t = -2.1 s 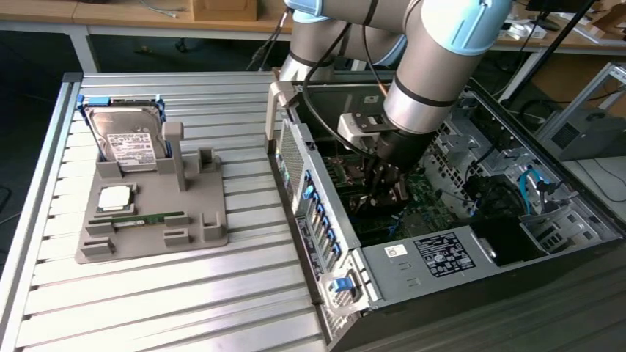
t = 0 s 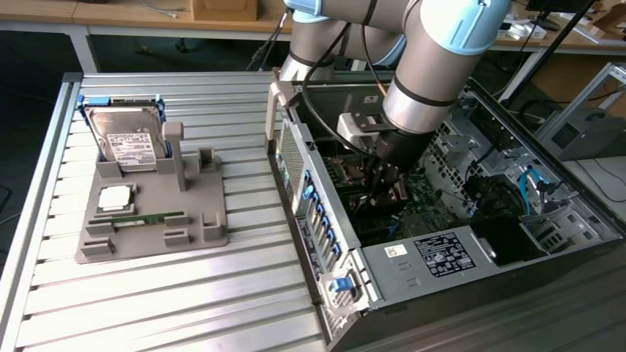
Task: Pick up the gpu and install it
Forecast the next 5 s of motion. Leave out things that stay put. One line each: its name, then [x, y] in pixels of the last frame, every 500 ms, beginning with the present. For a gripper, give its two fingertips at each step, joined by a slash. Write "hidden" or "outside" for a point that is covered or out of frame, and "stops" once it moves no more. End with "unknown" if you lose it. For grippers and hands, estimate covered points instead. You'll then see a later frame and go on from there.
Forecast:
robot gripper: [382, 202]/[380, 198] [382, 202]/[379, 195] [381, 202]/[378, 194] [382, 202]/[378, 192] [387, 194]/[383, 183] [391, 187]/[386, 176] [394, 181]/[389, 170] [405, 180]/[400, 170] [414, 179]/[409, 169] [418, 178]/[413, 168] [422, 178]/[417, 168]

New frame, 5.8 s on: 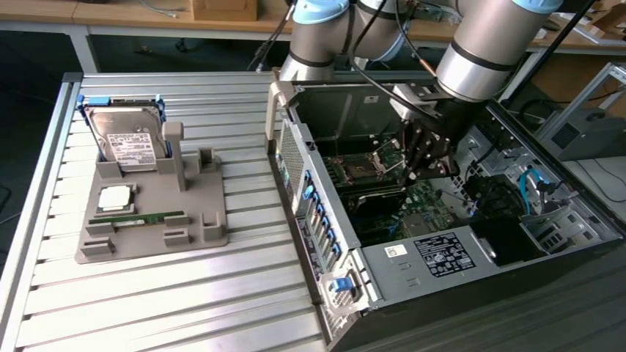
robot gripper: [429, 177]/[424, 167] [416, 180]/[411, 170] [402, 183]/[398, 174] [388, 186]/[385, 178] [377, 189]/[374, 182] [373, 191]/[371, 185] [371, 192]/[369, 186] stops

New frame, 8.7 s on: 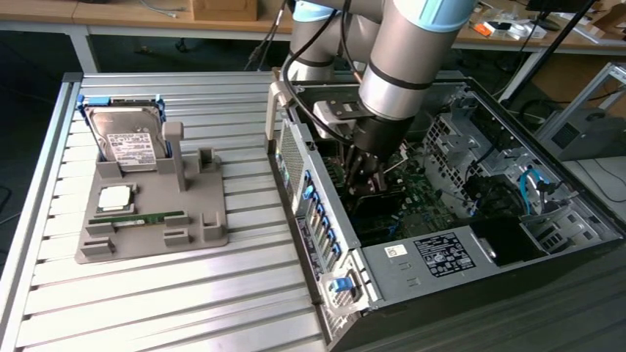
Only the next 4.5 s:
robot gripper: [367, 195]/[365, 190] [367, 195]/[365, 190] [367, 196]/[365, 191] [368, 193]/[366, 188] [371, 190]/[369, 185] [384, 188]/[382, 184] [396, 187]/[394, 182] [406, 186]/[405, 181] [415, 182]/[413, 177] [420, 175]/[419, 170]

